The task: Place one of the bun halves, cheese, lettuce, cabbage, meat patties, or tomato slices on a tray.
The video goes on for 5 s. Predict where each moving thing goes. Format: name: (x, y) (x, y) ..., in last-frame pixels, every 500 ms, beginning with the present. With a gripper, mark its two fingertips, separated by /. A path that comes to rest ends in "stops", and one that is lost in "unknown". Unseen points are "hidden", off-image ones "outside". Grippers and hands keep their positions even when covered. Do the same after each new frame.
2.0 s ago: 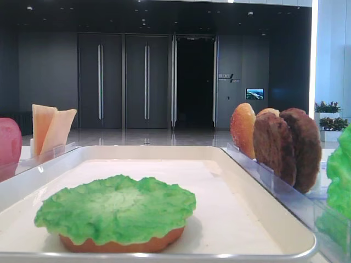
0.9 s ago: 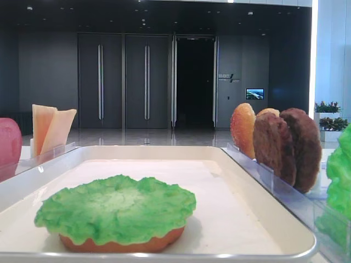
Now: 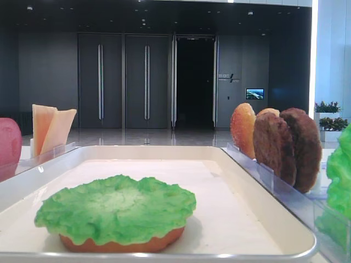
red tomato slice: (3, 150) (3, 150) (3, 150) (3, 150) (3, 150) (3, 150) (3, 150) (5, 145) (28, 115) (88, 74) (122, 97)
robot's left gripper: outside outside outside outside outside/(28, 109) outside/(41, 137) outside/(14, 163) outside (35, 102)/(39, 102) (93, 87)/(98, 83) (120, 121)/(125, 116)

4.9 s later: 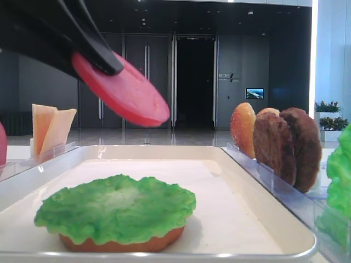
red tomato slice: (121, 88) (130, 144) (132, 152) (133, 161) (117, 178) (104, 202) stops
robot's left gripper: (121, 106)/(126, 101) (134, 155)/(138, 151) (137, 170)/(141, 165) (133, 174)/(142, 164) (91, 178)/(129, 146) (45, 100)/(82, 78) outside outside outside outside outside

